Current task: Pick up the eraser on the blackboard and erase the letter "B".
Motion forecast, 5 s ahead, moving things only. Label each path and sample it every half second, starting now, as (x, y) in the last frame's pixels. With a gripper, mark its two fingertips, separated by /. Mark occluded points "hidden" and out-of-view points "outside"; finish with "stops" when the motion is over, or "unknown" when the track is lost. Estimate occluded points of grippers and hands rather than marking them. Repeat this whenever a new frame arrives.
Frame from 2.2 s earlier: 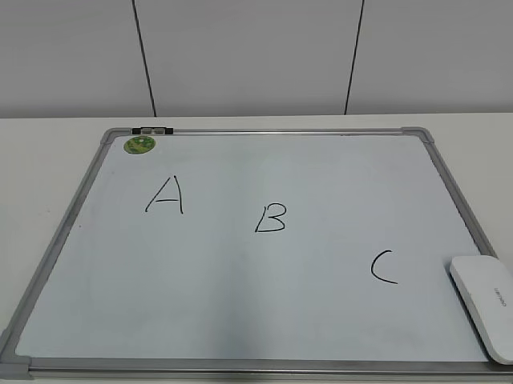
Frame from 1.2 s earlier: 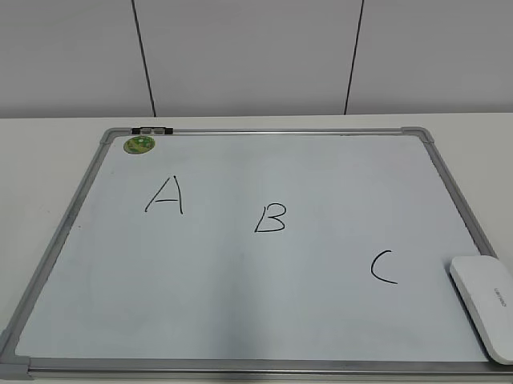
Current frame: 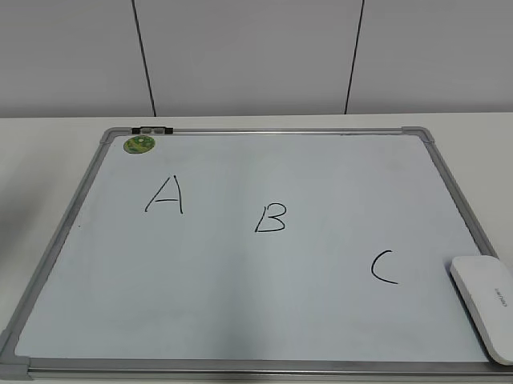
robot's left gripper: outside (16, 163)/(43, 163) (53, 177)/(77, 177) (66, 197)/(88, 198) (73, 213)/(95, 214) (74, 215)/(92, 215) (75, 207)/(92, 207) (73, 207)/(90, 208) (74, 212)/(91, 212) stops

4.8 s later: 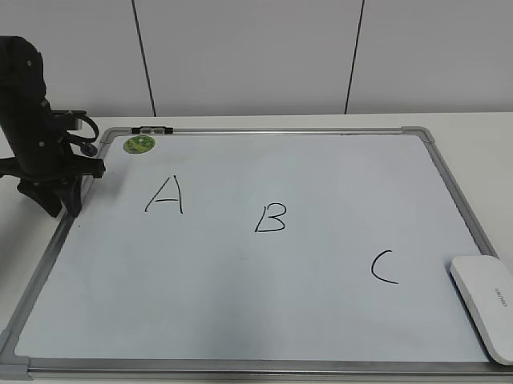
robot's right gripper: outside outside outside outside outside outside (487, 289)/outside (472, 295)/outside (472, 296)/outside (469, 312)/outside (473, 312)/outside

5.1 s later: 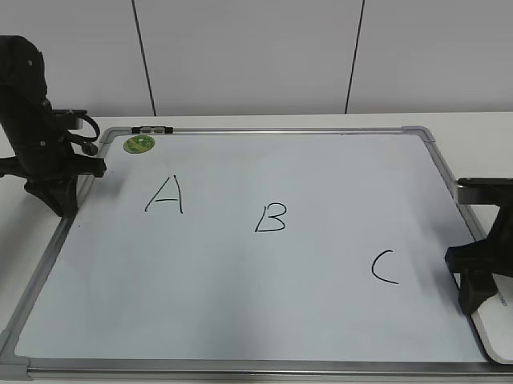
white board eraser: (493, 306) (444, 224) (346, 191) (317, 201) (311, 211) (305, 215) (295, 218) (276, 219) (254, 220) (238, 218) (334, 164)
robot's right gripper: (472, 312)/outside (429, 225)/(471, 226) (330, 196)/(365, 190) (292, 214)/(324, 205) (288, 218)/(320, 209) (281, 221)/(312, 211) (272, 224)/(305, 215) (254, 227)/(287, 221) (223, 243)/(258, 236) (204, 225)/(239, 218) (299, 158)/(334, 153)

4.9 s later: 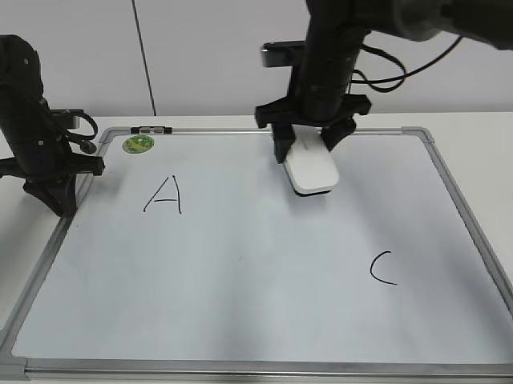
white board eraser: (306, 158) (420, 185) (450, 192) (448, 197) (447, 203) stops
robot's left gripper: (86, 211)/(91, 211) (86, 211)/(91, 211) (86, 211)/(91, 211) (86, 211)/(91, 211) (86, 211)/(91, 211) (86, 211)/(91, 211) (83, 210)/(90, 210) (49, 165)/(94, 165) (28, 111)/(70, 113) outside/(19, 156) outside
robot's right gripper: (270, 160)/(305, 154) (387, 187)/(425, 185) (426, 190)/(462, 190) (426, 201)/(462, 200) (428, 200)/(463, 199) (425, 205)/(461, 204) (421, 195)/(466, 193) (424, 167)/(468, 165) (458, 169)/(502, 167) (506, 189)/outside outside

